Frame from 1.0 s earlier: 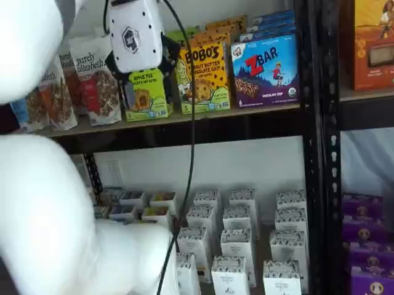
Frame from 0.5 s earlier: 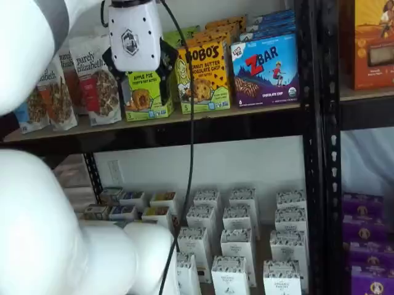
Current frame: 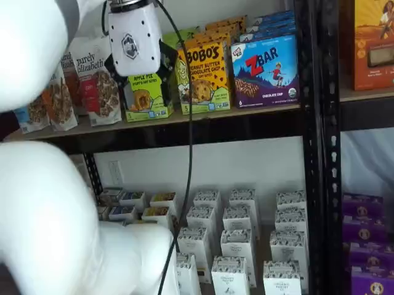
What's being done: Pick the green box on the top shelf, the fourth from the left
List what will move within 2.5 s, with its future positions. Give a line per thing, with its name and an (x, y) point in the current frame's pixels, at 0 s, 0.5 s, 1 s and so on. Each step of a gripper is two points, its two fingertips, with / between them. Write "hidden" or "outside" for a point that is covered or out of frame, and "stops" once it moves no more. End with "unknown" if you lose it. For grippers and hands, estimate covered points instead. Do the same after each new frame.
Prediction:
white gripper with black fingers: (126, 110)/(167, 106) (129, 106)/(167, 102) (127, 101)/(163, 97) (124, 97)/(160, 91) (121, 94)/(156, 88) (118, 95)/(152, 90)

